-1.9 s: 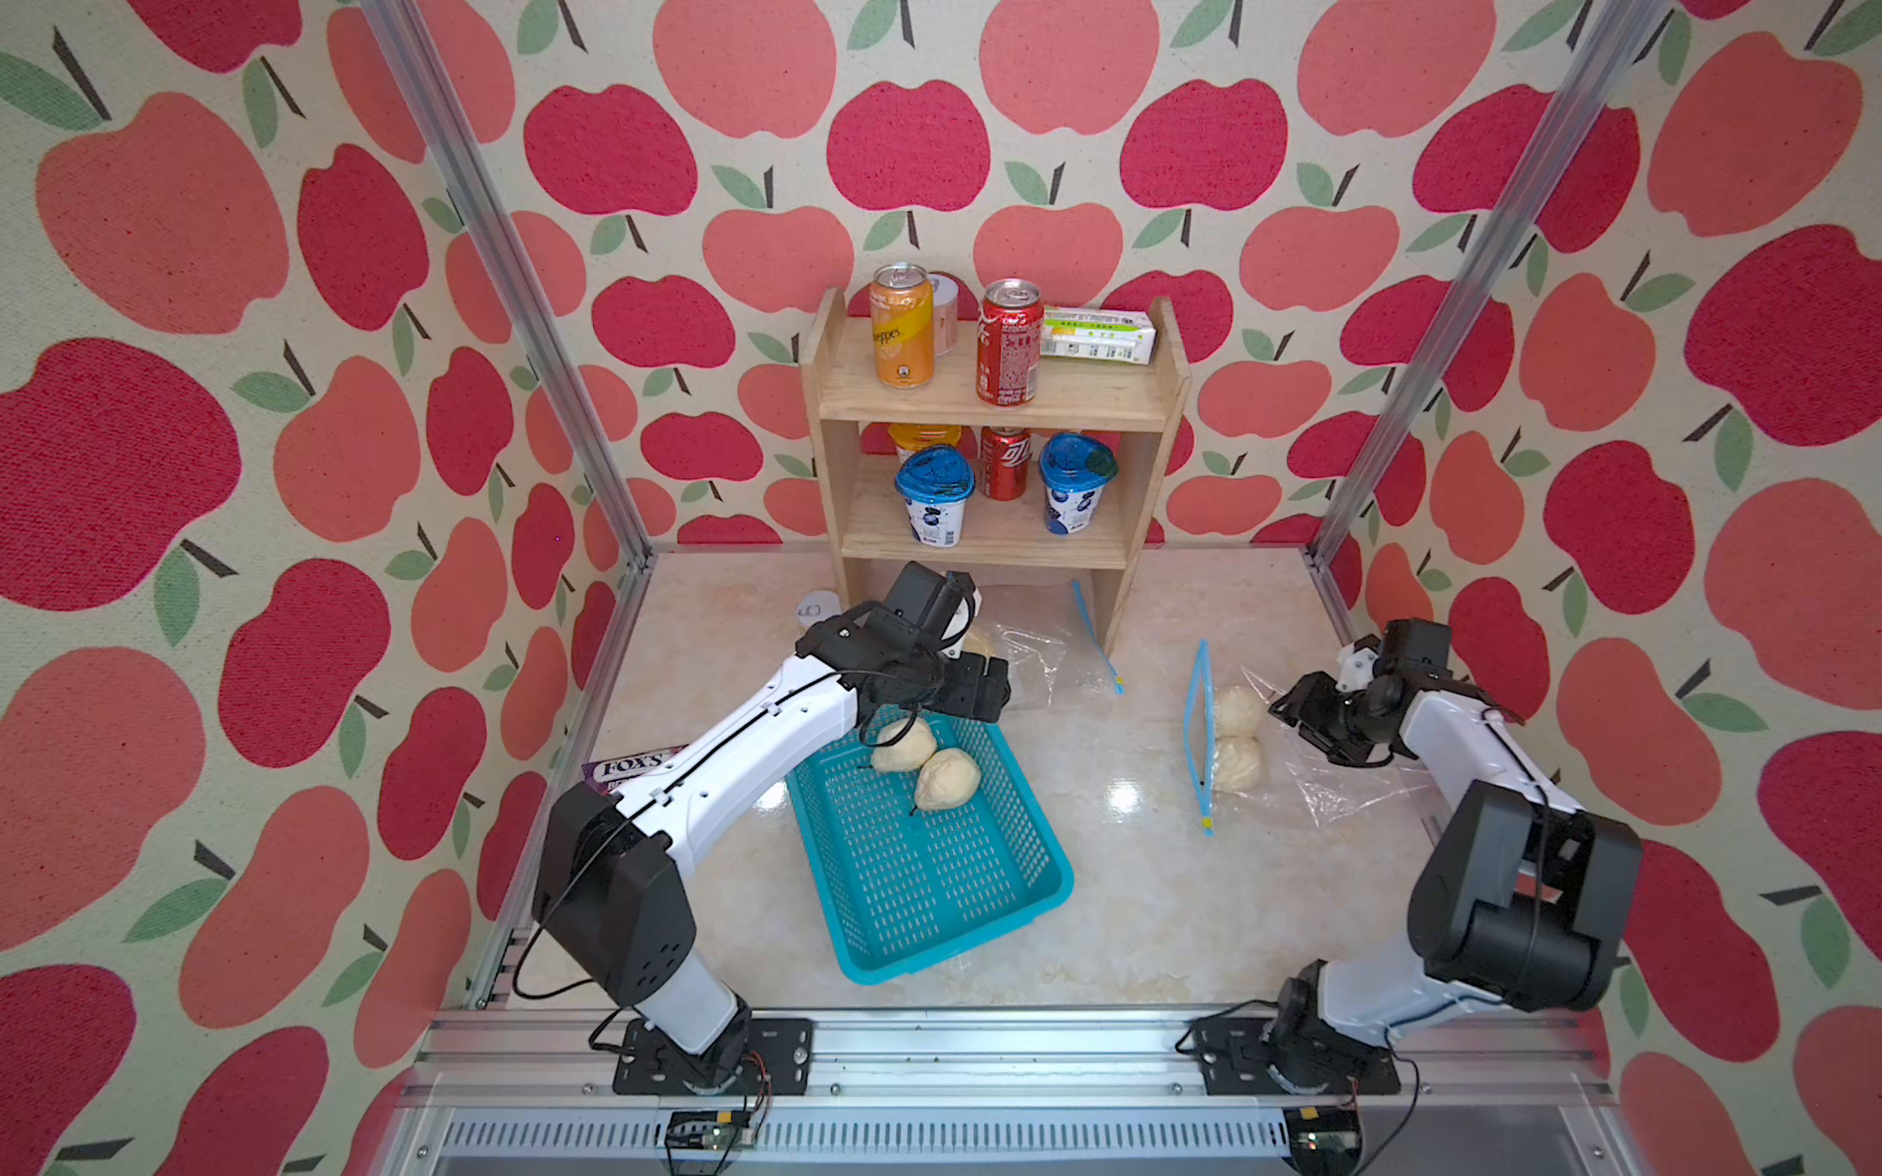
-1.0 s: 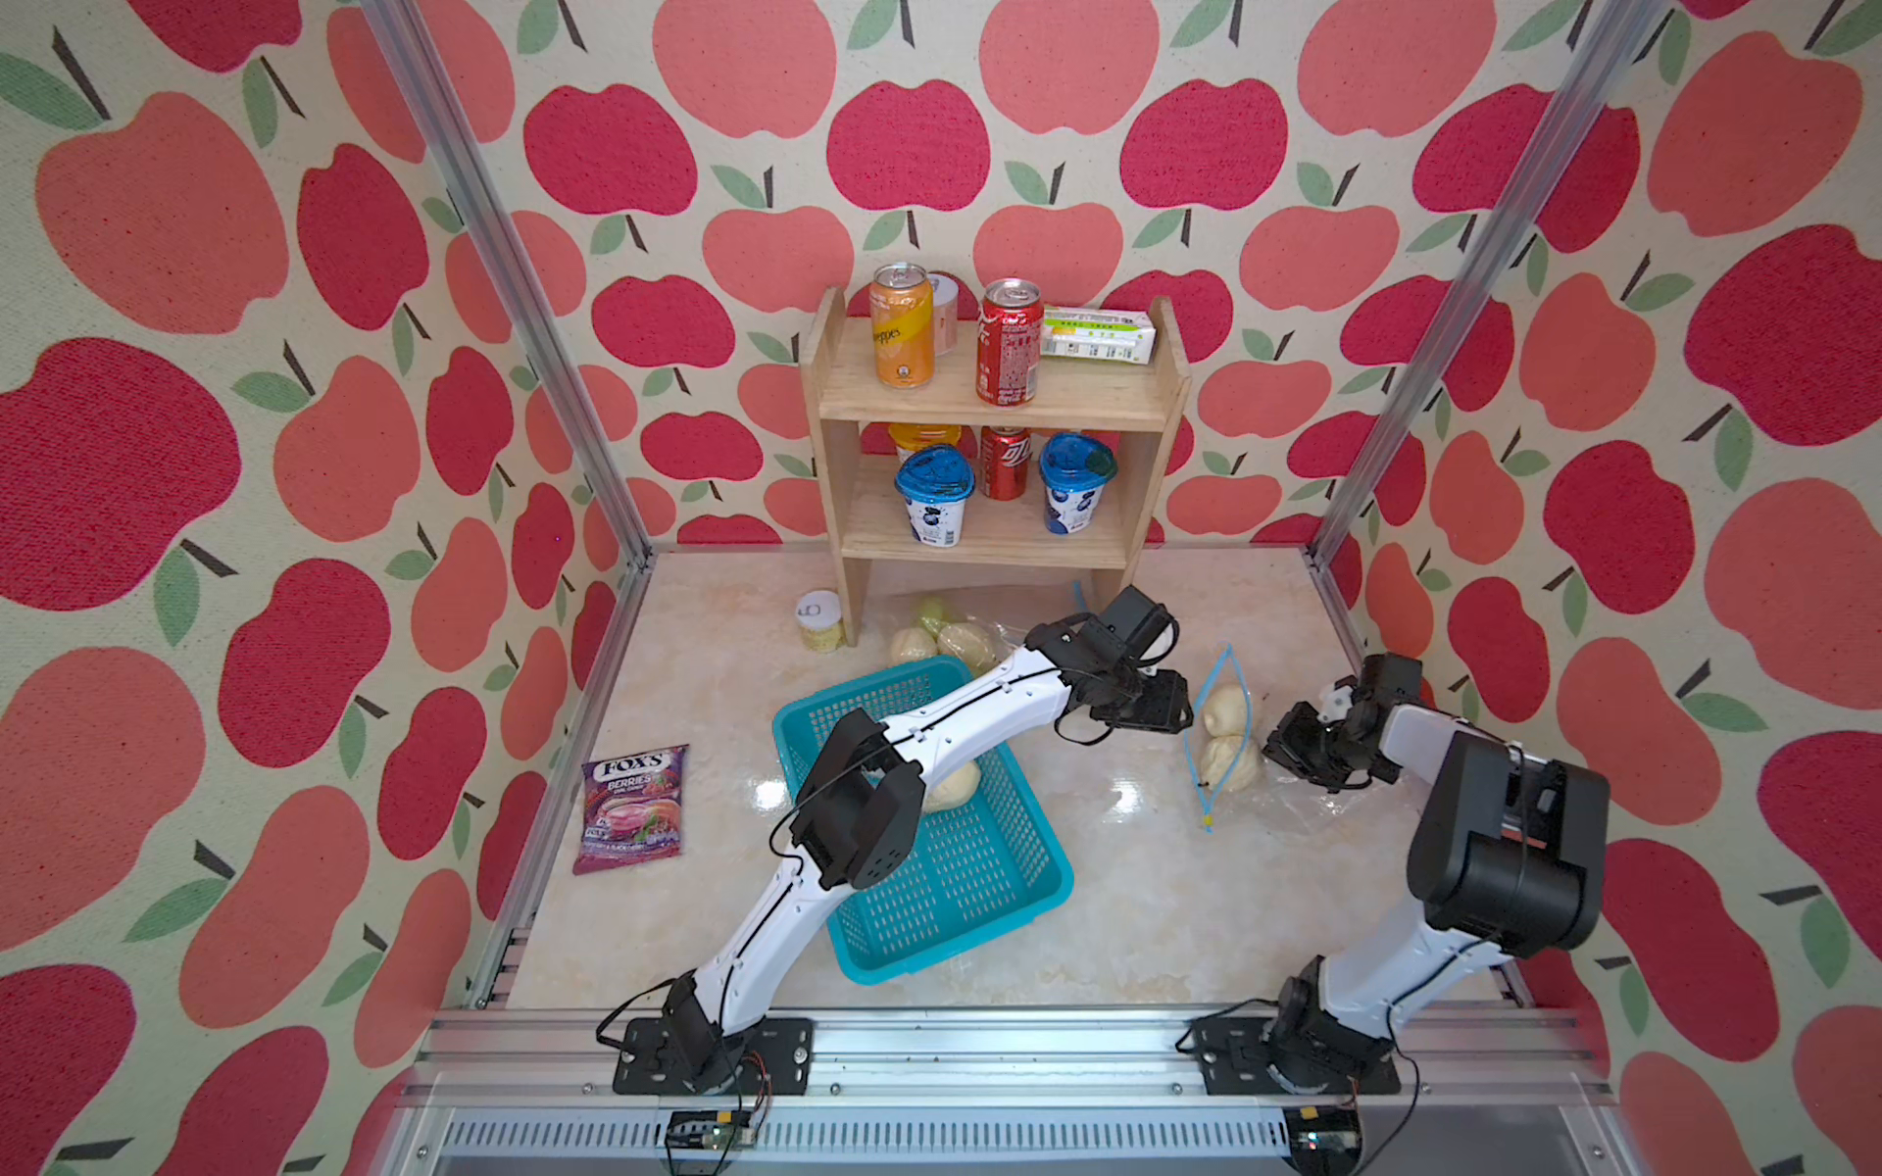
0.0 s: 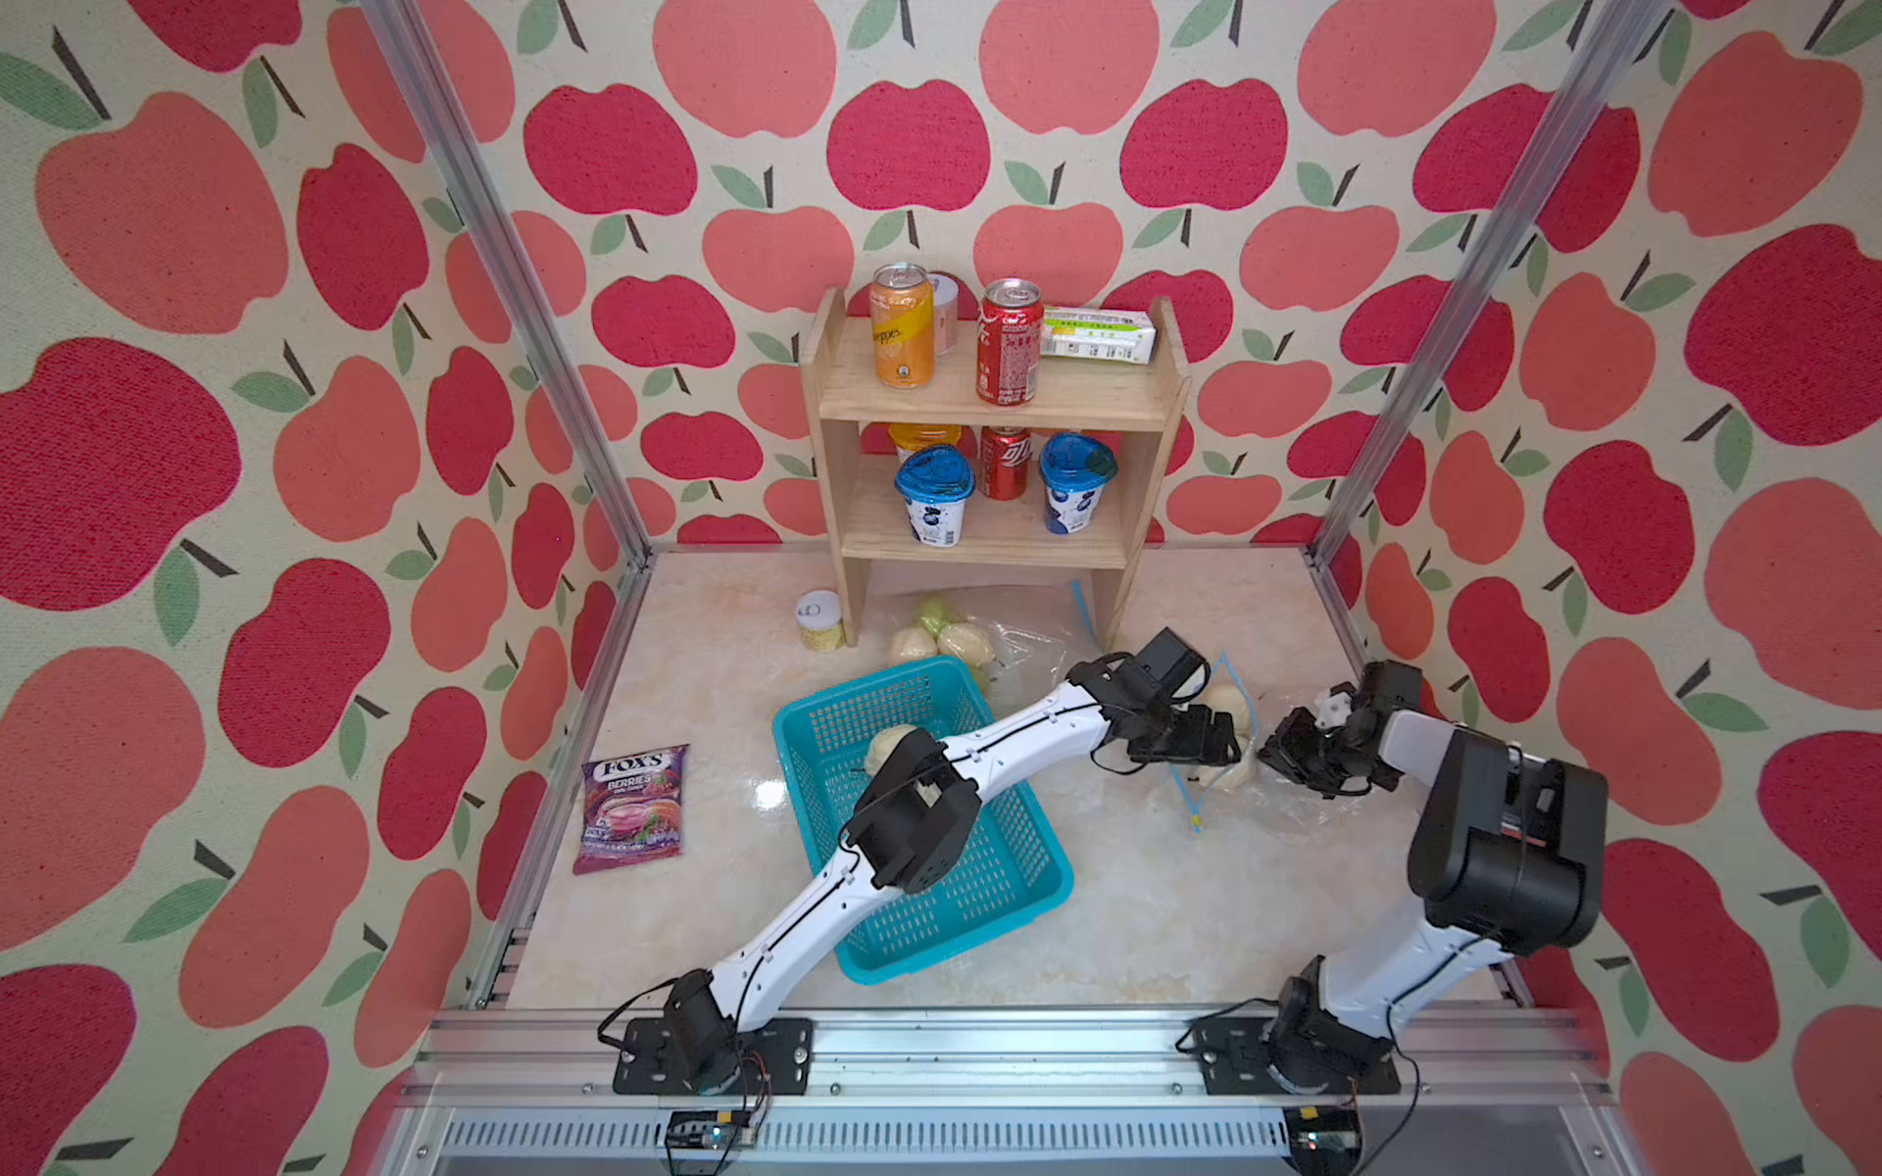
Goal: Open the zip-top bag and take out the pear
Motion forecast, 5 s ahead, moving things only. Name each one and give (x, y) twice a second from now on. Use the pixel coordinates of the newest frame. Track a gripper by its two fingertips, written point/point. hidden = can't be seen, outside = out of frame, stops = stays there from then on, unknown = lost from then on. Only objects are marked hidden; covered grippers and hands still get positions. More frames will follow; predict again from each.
cream pear: (1223, 761) (1215, 762) (1205, 764) (1142, 752) (997, 721) (929, 773) (870, 847) (912, 864) stops
robot's left gripper: (1182, 757)/(1241, 758) (1194, 756)/(1252, 755) (1210, 763)/(1249, 762) (1182, 729)/(1226, 737) (990, 689)/(1036, 693) (912, 736)/(983, 742) (1022, 675)/(1082, 683) (1132, 710)/(1179, 714) (1161, 735)/(1199, 735) (1175, 754)/(1225, 750) (1175, 743)/(1226, 729)
robot's right gripper: (1265, 752)/(1265, 753) (1263, 761)/(1263, 761) (1263, 763)/(1264, 763) (1266, 762)/(1266, 763) (1267, 762)/(1267, 762) (1288, 710)/(1296, 719) (1280, 677)/(1284, 680) (1245, 713)/(1246, 714) (1237, 726)/(1237, 726) stops

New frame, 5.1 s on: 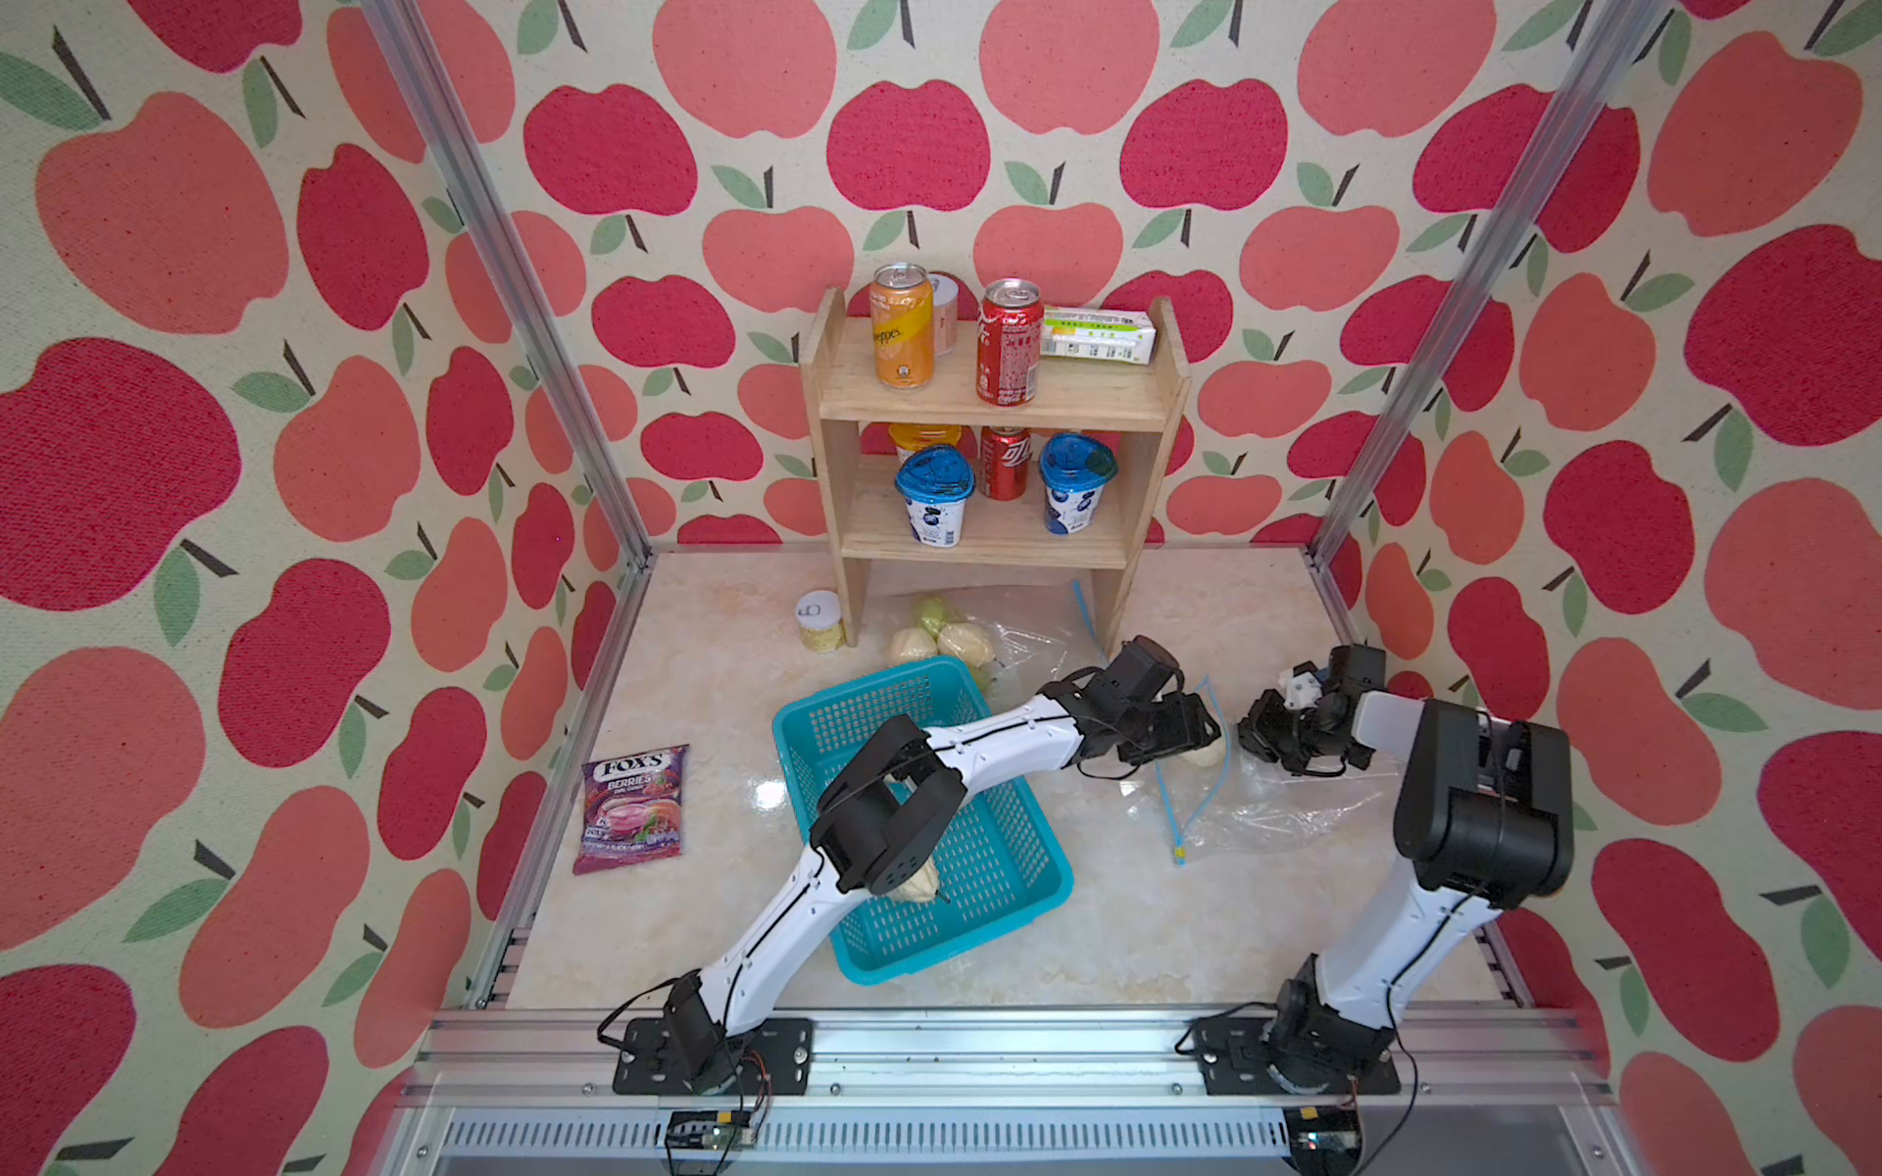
clear zip-top bag: (1279, 767) (1270, 769) (1261, 770) (1254, 772) (1253, 778) (1253, 781) (1254, 782) (1261, 693) (1268, 625) stops
cream pear: (1200, 738) (1196, 737) (1186, 727) (1169, 709) (1071, 689) (971, 739) (880, 793) (871, 790) (865, 788) stops
robot's left gripper: (1175, 745)/(1219, 731) (1172, 751)/(1225, 731) (1164, 750)/(1202, 740) (1149, 703)/(1194, 700) (1056, 679)/(1105, 680) (893, 740)/(939, 735) (865, 751)/(932, 745) (869, 737)/(933, 735) (841, 731)/(910, 722) (798, 754)/(866, 733) (785, 777)/(855, 754)
robot's right gripper: (1233, 731)/(1233, 732) (1235, 737)/(1236, 737) (1242, 741)/(1243, 741) (1249, 739)/(1250, 739) (1252, 735)/(1253, 736) (1185, 680)/(1232, 701) (1185, 722)/(1210, 727) (1233, 636)/(1234, 636) (1200, 573)/(1245, 578) (1134, 642)/(1180, 673) (1100, 647)/(1129, 679)

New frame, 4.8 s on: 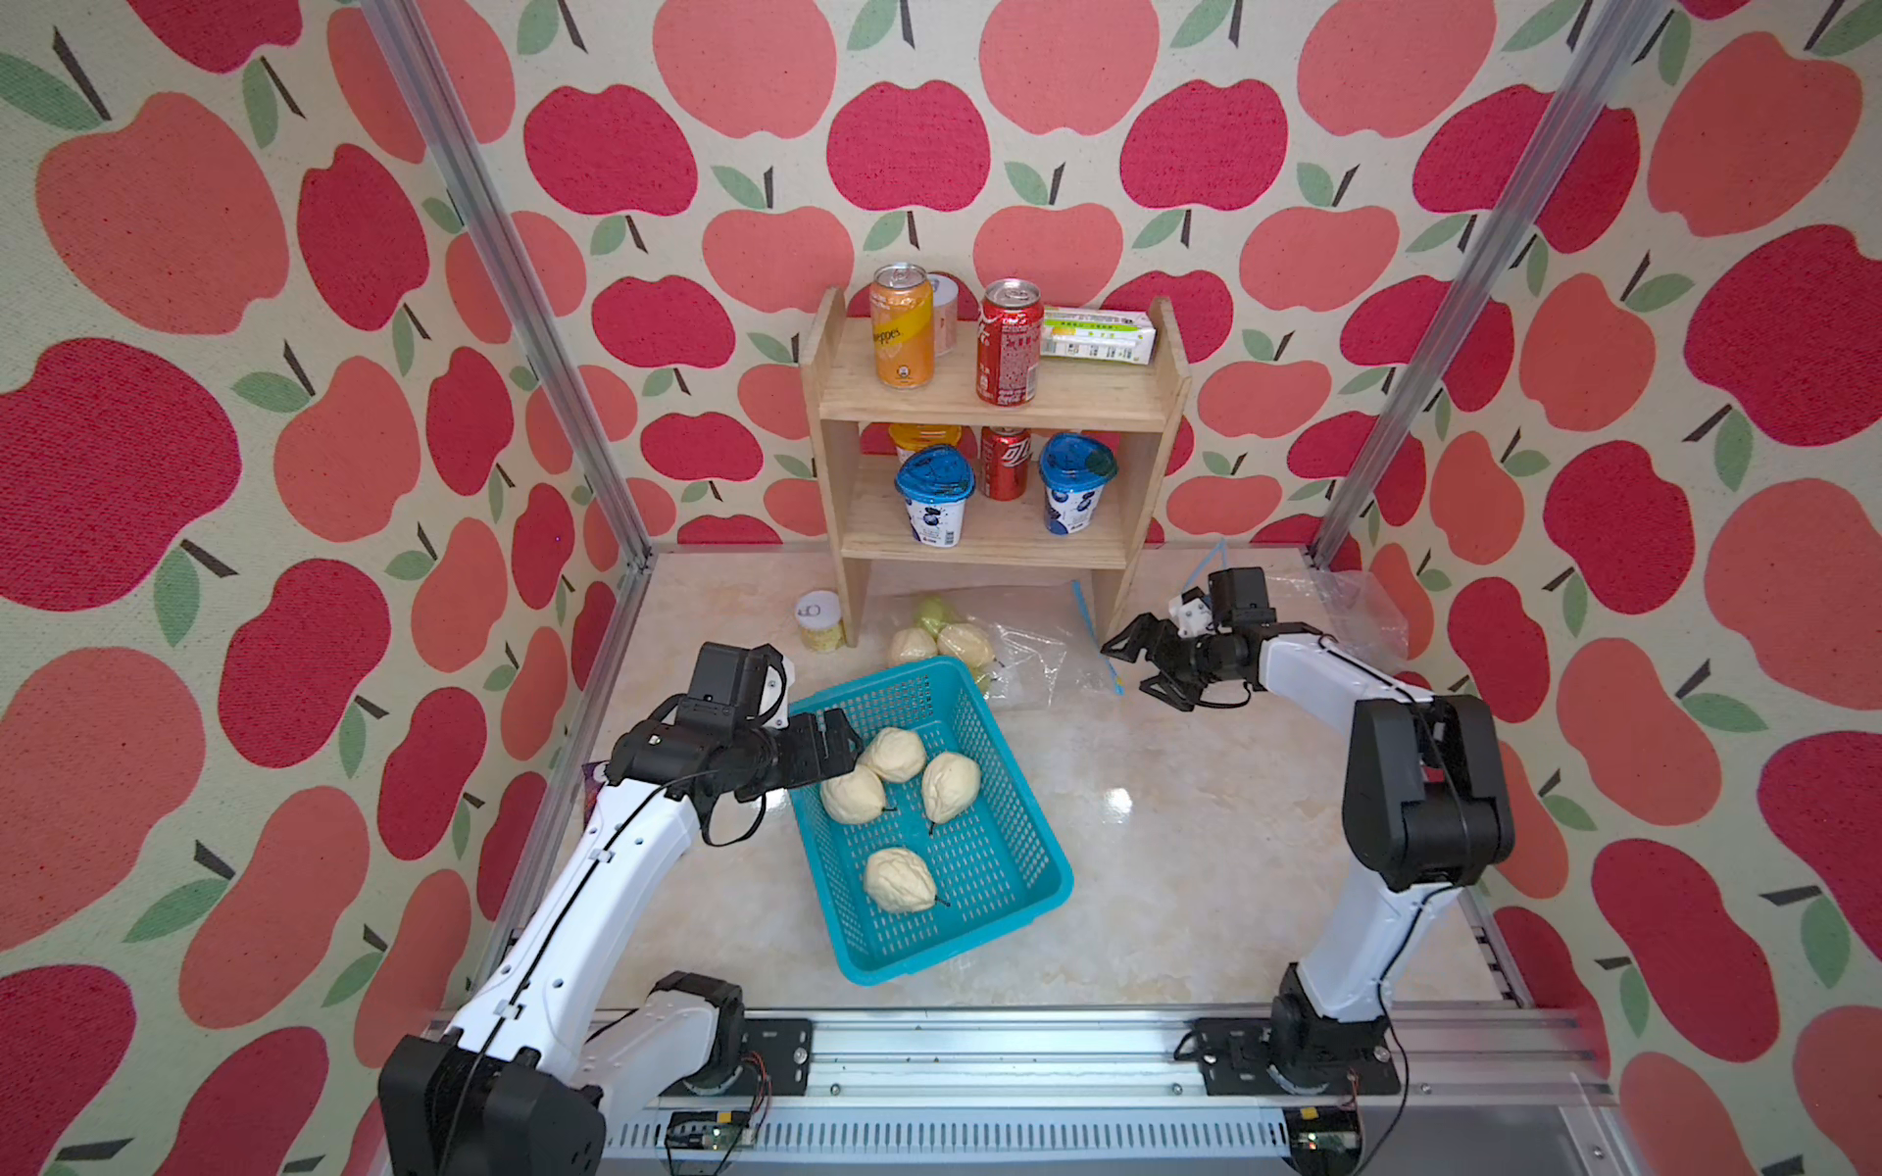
teal plastic basket: (923, 817) (924, 817) (933, 813) (942, 795) (950, 769) (958, 735) (959, 716) stops
clear zip-top bag with white label: (1006, 647) (1000, 643) (1000, 625) (1054, 611) (1103, 612) (1149, 631) (1170, 646) (1163, 658) (1157, 669) stops
cream pear: (894, 756) (895, 755) (904, 751) (930, 733) (950, 710) (963, 682) (970, 667) hidden hidden (953, 661) (953, 661)
cream pear: (950, 782) (950, 782) (960, 784) (976, 769) (990, 748) (1000, 721) (1006, 706) hidden hidden hidden (985, 700)
cream pear: (900, 879) (900, 879) (906, 875) (906, 862) (909, 838) (917, 800) (917, 778) (909, 776) stops
cream pear: (853, 794) (853, 794) (860, 789) (884, 763) (903, 736) (916, 707) (920, 689) (912, 686) stops
cream pear: (912, 647) (912, 647) (916, 646) (990, 639) (1053, 652) (1103, 689) (1128, 711) (1126, 715) (1124, 720) (1120, 720) hidden
cream pear: (965, 644) (965, 643) (969, 637) (1041, 626) (1098, 631) (1140, 655) (1159, 669) (1155, 674) (1150, 679) (1150, 682) hidden
green pear: (935, 614) (929, 614) (932, 611) (1011, 604) (1071, 613) (1109, 643) (1128, 661) (1124, 667) (1121, 673) (1120, 673) hidden
green pear: (973, 667) (973, 667) (977, 664) (1036, 664) (1090, 681) (1139, 716) (1162, 740) (1158, 752) (1153, 763) stops
robot's left gripper: (791, 768)/(860, 746) (784, 803)/(851, 780) (815, 807)/(839, 798) (836, 778)/(844, 775) (848, 732)/(856, 729) (874, 694)/(882, 692) (837, 672)/(872, 665) (914, 633)/(968, 639) (1035, 690)/(1090, 715) (1108, 686)/(1165, 725) (1137, 674)/(1192, 711)
robot's right gripper: (1107, 645)/(1143, 680) (1096, 652)/(1098, 654) (1094, 611)/(1097, 614) (1095, 565)/(1099, 566) (1190, 553)/(1194, 554) (1228, 567)/(1233, 568) (1240, 577)/(1244, 579) (1224, 587)/(1230, 589) (1158, 614)/(1189, 625) stops

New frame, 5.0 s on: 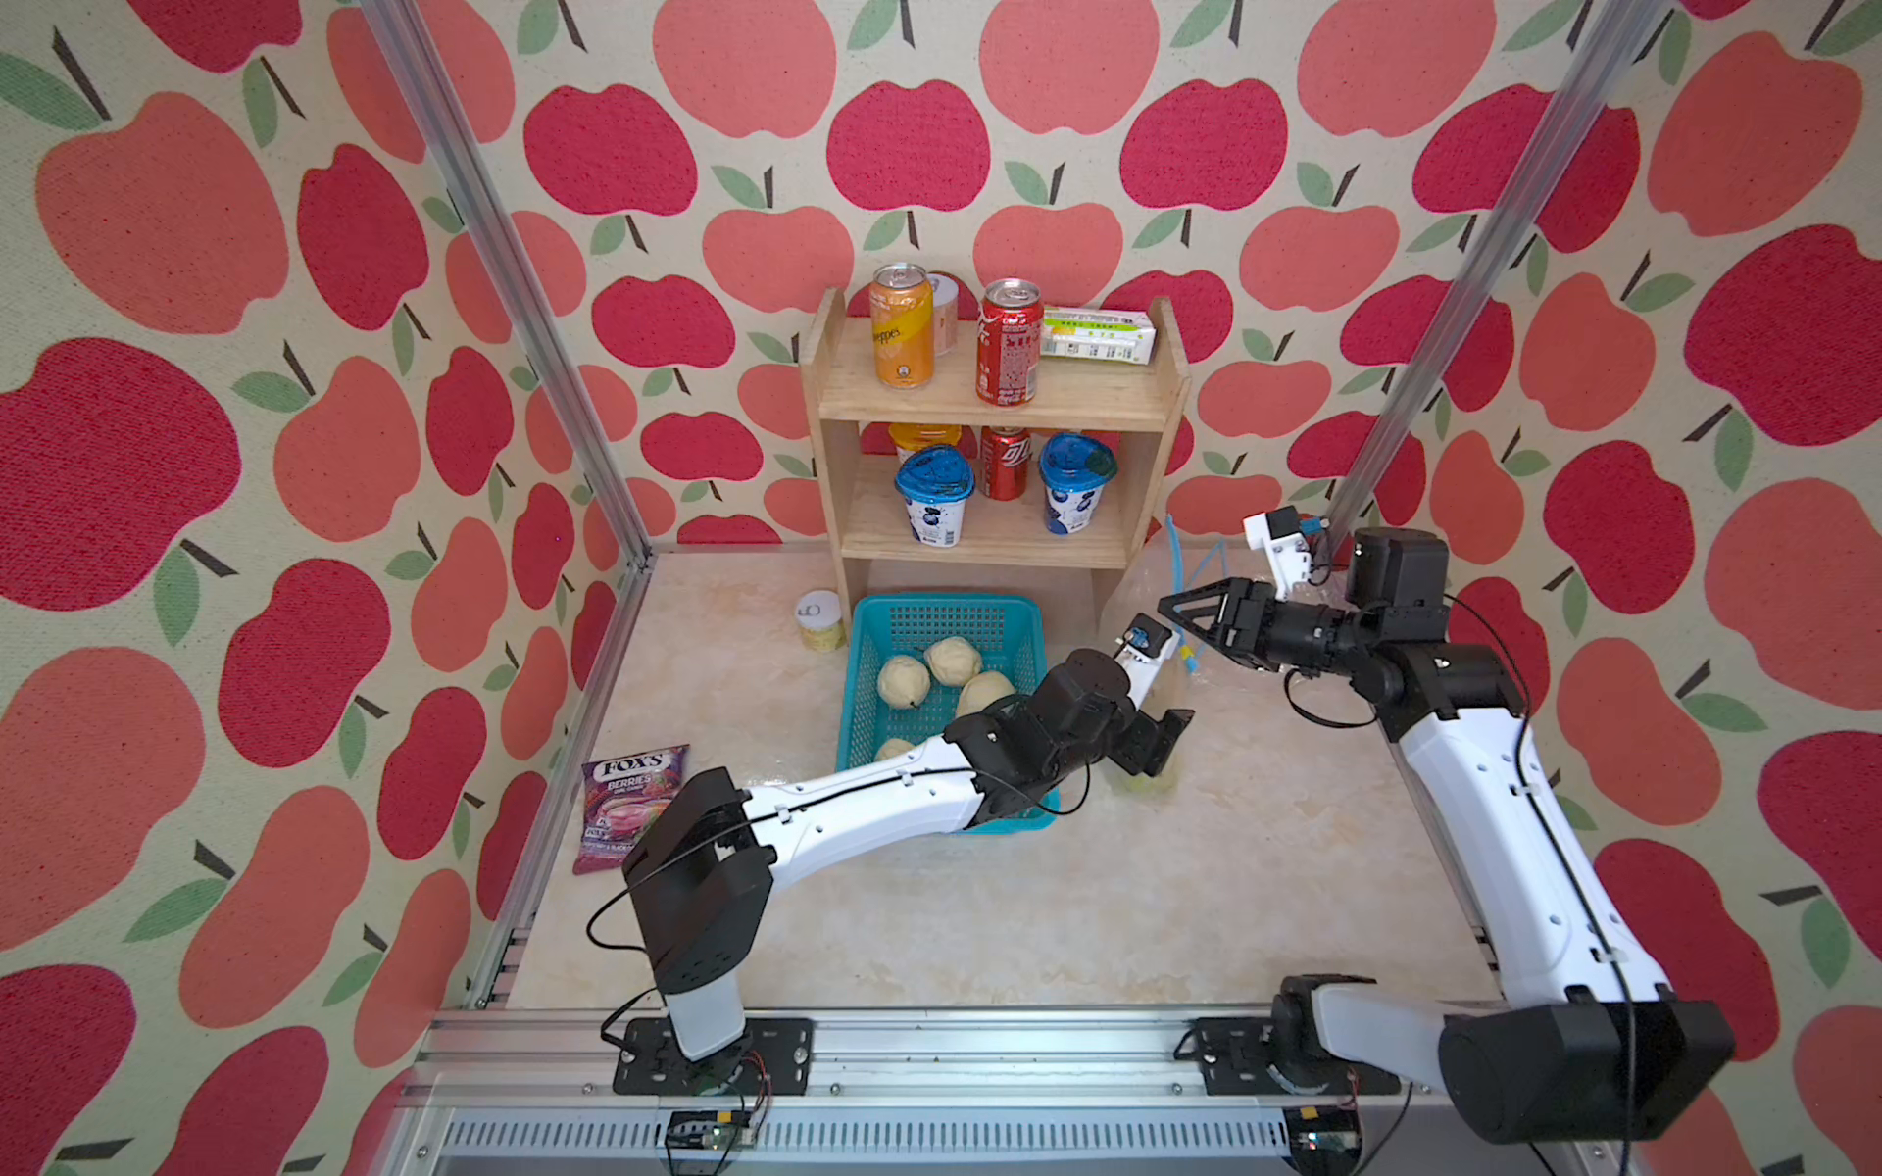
green pear: (1144, 767) (1132, 767) (1117, 772) (1103, 777) (1090, 769) (1080, 744) stops
robot's left gripper: (1136, 676)/(1191, 715) (1170, 671)/(1172, 672) (1131, 646)/(1132, 647) (1117, 663)/(1119, 664) (1110, 665)/(1111, 666) (1047, 630)/(1058, 636) (1055, 633)/(1084, 647) (1071, 629)/(1095, 642) (1079, 623)/(1090, 630) stops
robot's right gripper: (1160, 602)/(1179, 615) (1200, 577)/(1237, 599) (1230, 559)/(1261, 587) (1208, 544)/(1229, 582) (1192, 542)/(1199, 557) (1236, 566)/(1236, 567) (1220, 585)/(1261, 614) (1202, 579)/(1240, 582) (1179, 578)/(1211, 553) (1138, 617)/(1150, 576) (1105, 628)/(1108, 599)

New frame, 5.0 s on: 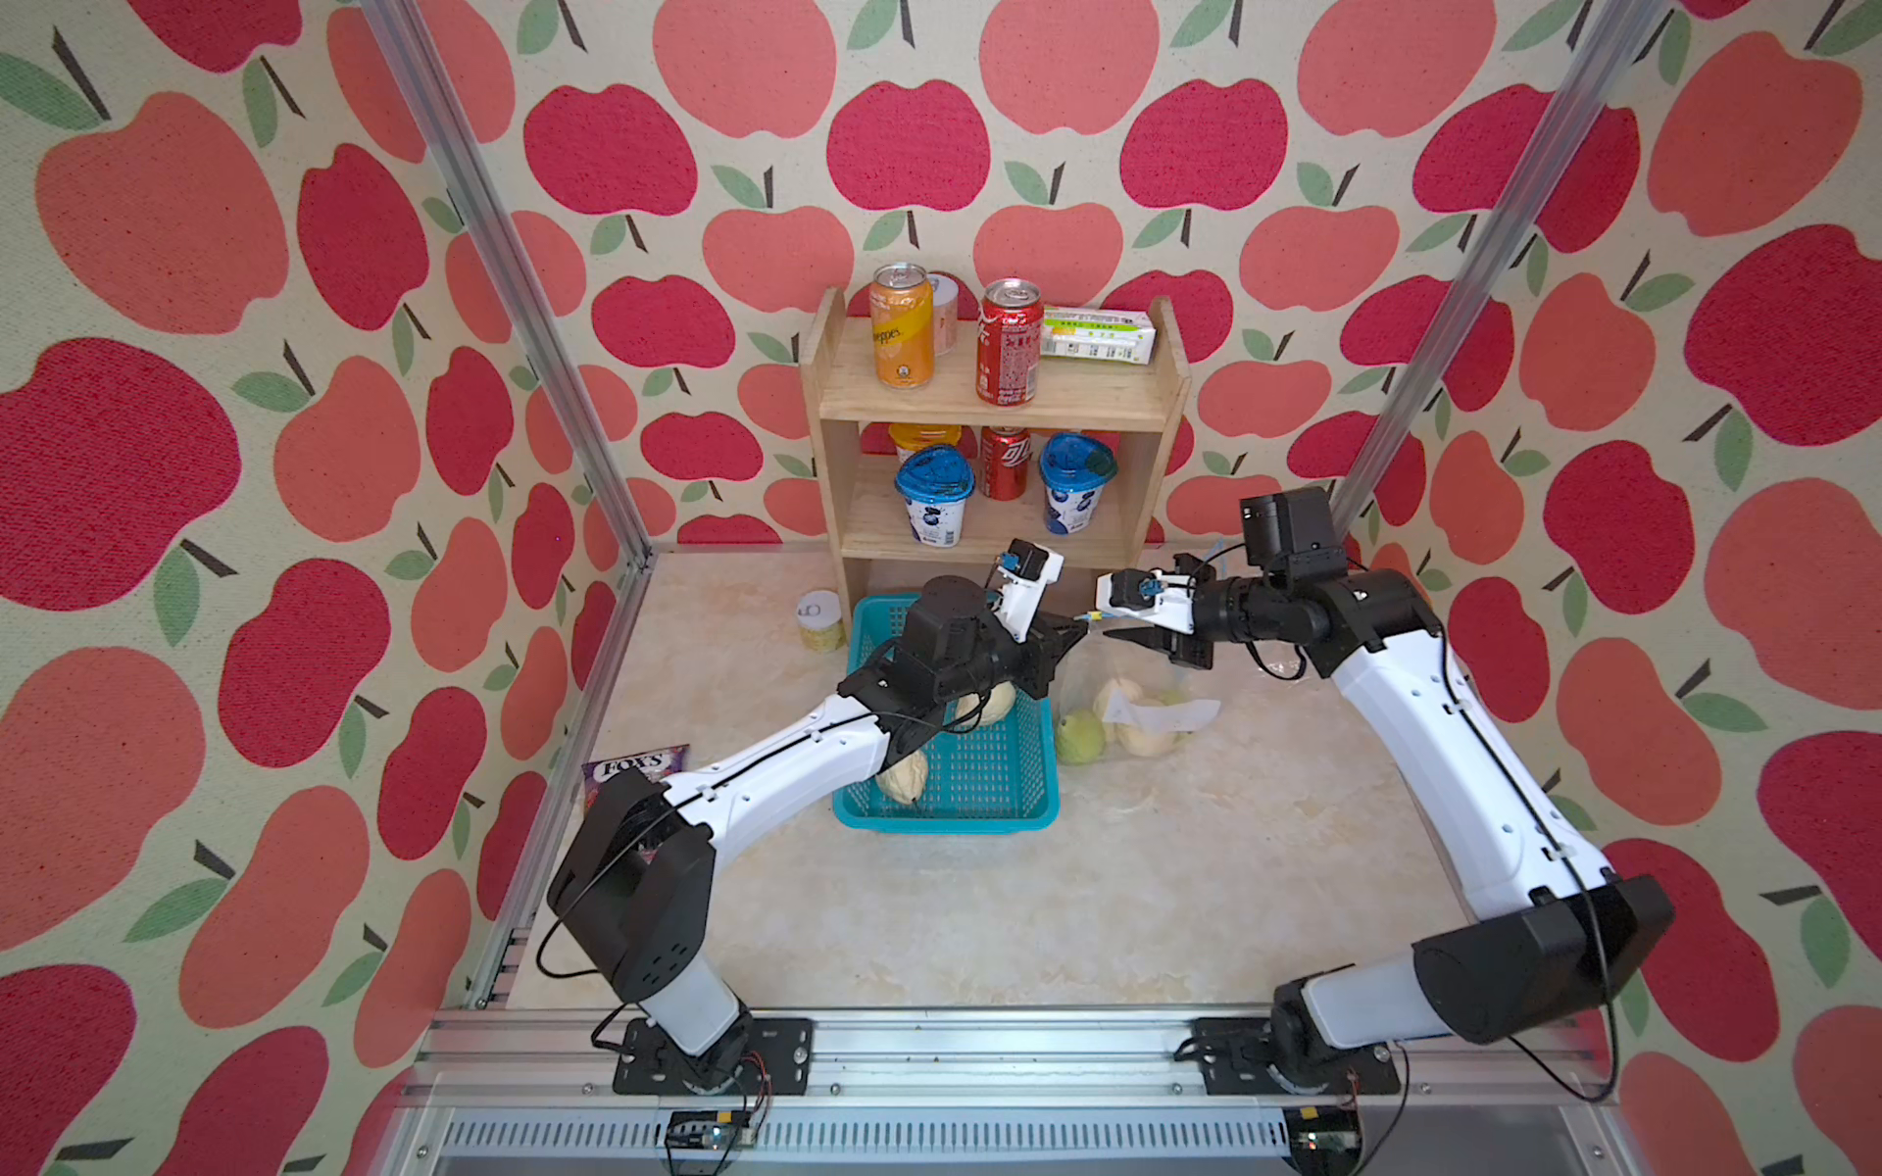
robot's left gripper: (1084, 627)/(1085, 627) (1084, 627)/(1085, 627) (1075, 621)/(1095, 634) (1083, 624)/(1085, 626) (1080, 608)/(1096, 619) (1081, 599)/(1096, 611) (1083, 594)/(1101, 607) (1087, 604)/(1093, 609) (1090, 589)/(1091, 590) (1064, 574)/(1065, 574) (1074, 573)/(1075, 574)
robot's right gripper: (1106, 628)/(1110, 598) (1097, 621)/(1099, 598) (1094, 609)/(1095, 603) (1095, 609)/(1096, 603) (1101, 607)/(1102, 602) (1102, 607)/(1103, 601) (1105, 606)/(1106, 600) (1106, 606)/(1107, 600) (1122, 593)/(1124, 588) (1277, 599)/(1282, 597) (1226, 616)/(1286, 590)

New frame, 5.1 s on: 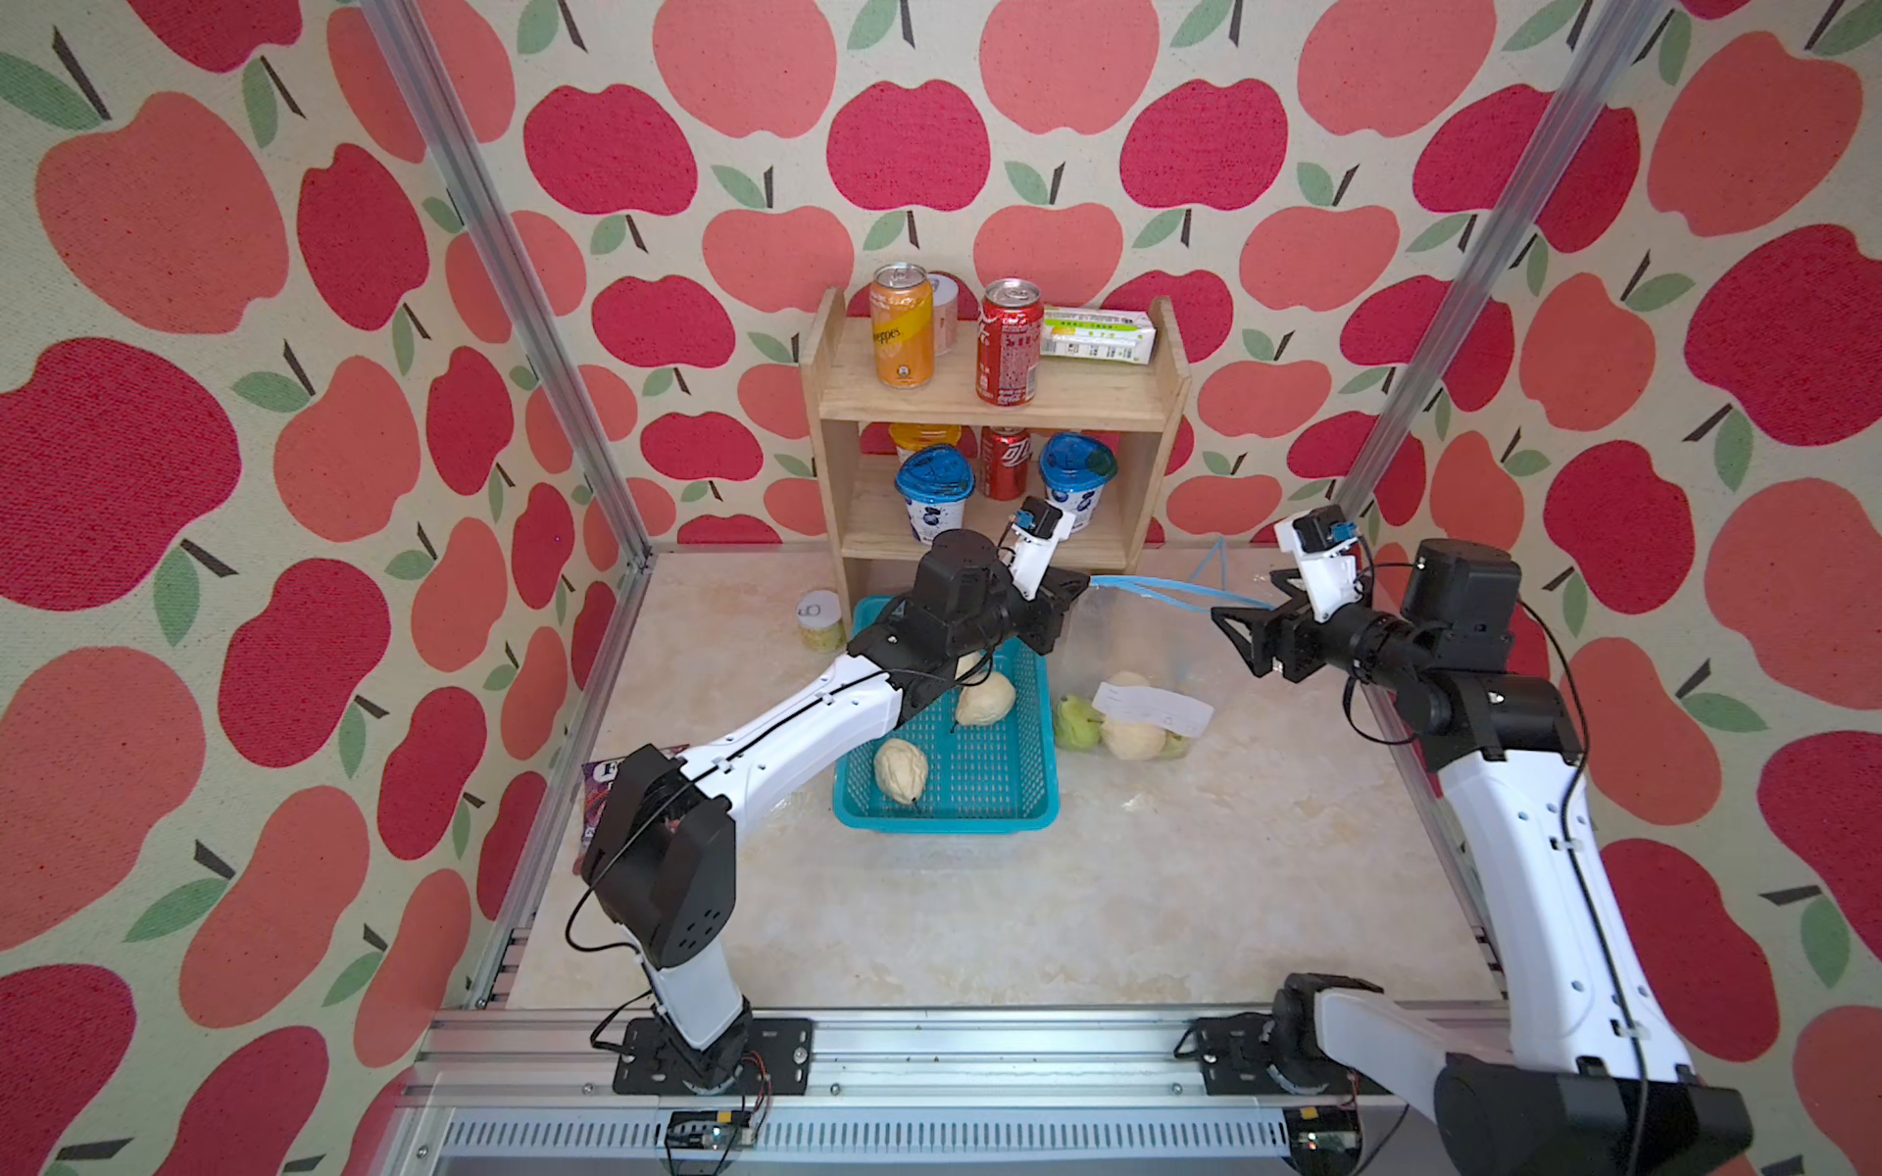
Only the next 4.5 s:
clear zip-top bag with white label: (1153, 670) (1135, 679) (1135, 677) (1135, 676) (1135, 676) (1184, 657) (1239, 676) (1195, 707) (1182, 710) (1173, 711)
cream pear: (1123, 697) (1126, 697) (1126, 697) (1126, 697) (1126, 697) (1173, 689) (1265, 690) (1252, 735) (1240, 735) (1232, 735)
cream pear: (1135, 732) (1129, 738) (1129, 738) (1129, 738) (1129, 738) (1154, 724) (1234, 726) (1189, 750) stops
green pear: (1170, 735) (1165, 738) (1165, 738) (1165, 738) (1165, 738) (1203, 741) (1288, 734) (1232, 785) stops
green pear: (1076, 723) (1076, 723) (1076, 723) (1076, 723) (1076, 723) (1115, 699) (1211, 695) (1201, 709) stops
robot's left gripper: (1083, 580)/(1084, 581) (1082, 594)/(1083, 595) (1081, 593)/(1082, 594) (1080, 595)/(1082, 596) (1078, 598)/(1079, 599) (1083, 555)/(1123, 583) (1055, 600)/(1102, 605) (1062, 633)/(1104, 624) (1106, 653)/(1138, 637) (1117, 655)/(1141, 640)
robot's right gripper: (1215, 608)/(1274, 578) (1188, 617)/(1237, 590) (1202, 609)/(1246, 584) (1204, 590)/(1245, 564) (1195, 603)/(1224, 583) (1266, 571)/(1267, 570) (1204, 623)/(1204, 623) (1150, 633)/(1150, 633) (1137, 651)/(1137, 651) (1126, 665)/(1130, 665)

